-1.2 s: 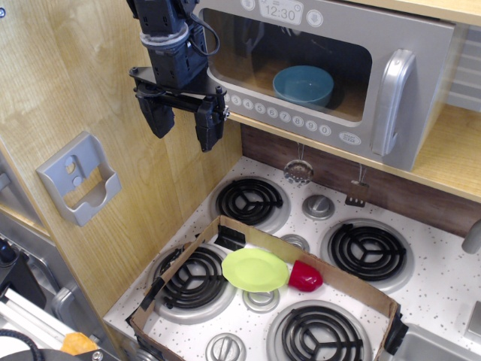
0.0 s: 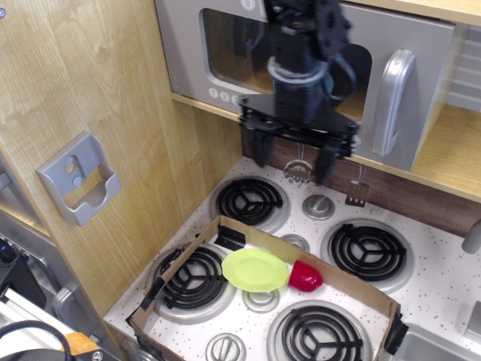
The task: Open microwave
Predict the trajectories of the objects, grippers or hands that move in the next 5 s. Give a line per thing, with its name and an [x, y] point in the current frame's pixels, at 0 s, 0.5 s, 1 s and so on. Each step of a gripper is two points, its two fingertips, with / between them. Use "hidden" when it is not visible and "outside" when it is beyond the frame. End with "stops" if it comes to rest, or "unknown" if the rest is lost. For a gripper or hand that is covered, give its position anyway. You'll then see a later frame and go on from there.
grey microwave door: [293, 66] [293, 66] [293, 66] [293, 66] [289, 71] [274, 83] [257, 95] [254, 97] [253, 98] [253, 98] [230, 103]
black robot gripper: [261, 166]/[320, 183] [316, 138]/[378, 158] [338, 108]/[400, 128] [349, 97]/[403, 116] [346, 115]/[388, 130] [315, 160]/[351, 172] [302, 190]/[353, 207] [374, 217]/[432, 236] [417, 209]/[479, 230] [400, 162]/[464, 183] [321, 175]/[381, 196]

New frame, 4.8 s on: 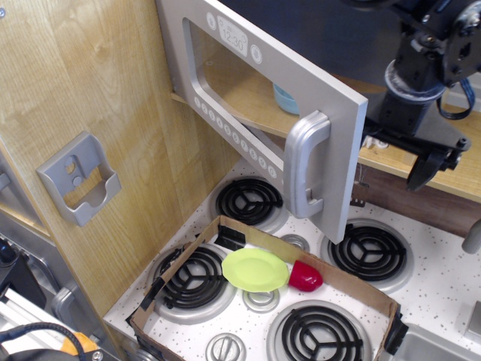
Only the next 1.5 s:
grey microwave door: [253, 98] [197, 112] [141, 126] [96, 137]
black robot gripper: [350, 169]/[411, 190] [278, 185]/[337, 204] [205, 200]/[263, 218] [147, 213]/[204, 229]

